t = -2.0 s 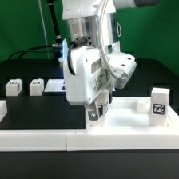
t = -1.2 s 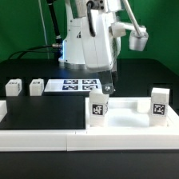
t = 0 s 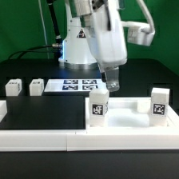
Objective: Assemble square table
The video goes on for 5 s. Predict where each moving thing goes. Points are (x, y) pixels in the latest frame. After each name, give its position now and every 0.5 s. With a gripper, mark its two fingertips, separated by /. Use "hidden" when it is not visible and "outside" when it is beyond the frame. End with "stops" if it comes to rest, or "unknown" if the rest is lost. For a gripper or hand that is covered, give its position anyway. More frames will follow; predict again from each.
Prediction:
white square tabletop: (129, 117) (129, 117) (129, 117) (129, 117) (129, 117) (129, 117) (130, 117) (131, 117) (129, 117) (126, 116) (103, 111)
white tagged table leg: (99, 108) (99, 108) (99, 108) (99, 108) (99, 108) (99, 108) (100, 108) (100, 108) (99, 108) (98, 107) (89, 104)
white tagged table leg: (159, 108) (159, 108) (159, 108) (159, 108) (159, 108) (159, 108) (160, 108) (161, 108) (160, 107) (157, 106) (137, 98)
gripper: (107, 82)/(113, 89) (100, 81)/(121, 84) (87, 85)/(119, 84) (80, 89)/(115, 87) (78, 95)/(111, 93) (76, 117)/(108, 116) (82, 118)/(101, 118) (86, 118)/(89, 118) (86, 118)/(89, 118) (79, 117)/(82, 117) (62, 117)/(65, 117)

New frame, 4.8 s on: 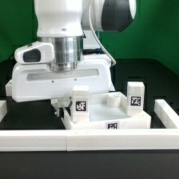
white square tabletop: (103, 112) (103, 109) (93, 108) (92, 107) (96, 109) (109, 114) (106, 114) (110, 110) (102, 110) (92, 111) (93, 114)
white tagged table leg: (81, 105) (100, 103) (104, 100) (114, 98) (117, 97) hidden hidden hidden hidden hidden hidden
white tagged table leg: (135, 100) (139, 94) (127, 89) (122, 86) (117, 85) hidden hidden hidden hidden (85, 85) (76, 89)
gripper: (62, 117)/(64, 116) (70, 118)/(72, 117) (66, 118)/(68, 117) (90, 122)/(91, 121) (95, 123)/(95, 122) (123, 130)/(122, 129) (117, 130)/(116, 129) (133, 128)/(131, 126) (129, 125)/(127, 124) (129, 123)/(126, 122) (131, 121)/(128, 120)

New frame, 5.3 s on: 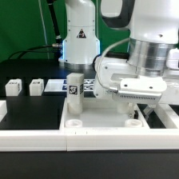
white square tabletop: (103, 117) (109, 117) (114, 117) (120, 117) (119, 117) stops
white tagged table leg: (124, 93) (129, 93) (134, 93) (138, 93) stops
white tagged table leg: (76, 93) (80, 94) (84, 94) (89, 94) stops
gripper: (140, 121)/(137, 121) (139, 121)/(136, 121) (156, 121)/(153, 121) (153, 121)/(150, 121) (154, 124)/(126, 120) (154, 124)/(123, 120) (155, 93)/(123, 83) (99, 54)/(72, 42) (92, 60)/(70, 46) (59, 59)/(52, 47) (25, 69)/(31, 57)

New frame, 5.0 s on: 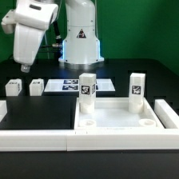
white tagged table leg: (37, 87) (37, 87) (37, 87) (37, 87) (37, 87) (37, 87) (37, 87) (40, 87) (44, 87) (47, 86) (48, 86)
gripper: (25, 69)/(31, 57) (24, 69)/(37, 59) (14, 79)/(40, 76) (17, 80)/(43, 77) (19, 79)/(45, 78) (22, 82)/(47, 79) (24, 82)/(48, 81) (31, 87)/(54, 85) (39, 86)/(49, 85) (40, 87)/(51, 85) (41, 87)/(52, 85)

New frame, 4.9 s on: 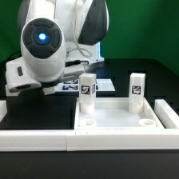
white tagged table leg: (48, 86) (48, 86) (48, 72) (48, 59) (68, 39) (90, 29) (98, 38) (121, 50) (136, 69) (144, 82) (147, 90)
gripper: (41, 87)/(52, 85) (41, 87)/(52, 85) (39, 67)/(50, 64) (39, 54)/(51, 52) (58, 27)/(71, 25) (81, 21)/(96, 20) (101, 28)/(117, 27) (127, 45)/(143, 43) (130, 61)/(145, 60) (137, 73)/(153, 72) (138, 84)/(154, 83)

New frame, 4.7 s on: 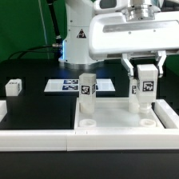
white tagged table leg: (147, 88) (147, 92) (148, 96) (150, 99) (150, 104) (153, 106) stops
gripper: (140, 79)/(156, 78) (138, 84)/(154, 83) (144, 83)/(160, 83) (142, 87)/(158, 87) (142, 95)/(158, 94) (146, 96)/(162, 95) (138, 97)/(169, 96) (136, 98)/(171, 96) (139, 90)/(174, 87) (139, 93)/(174, 90) (134, 96)/(170, 94)

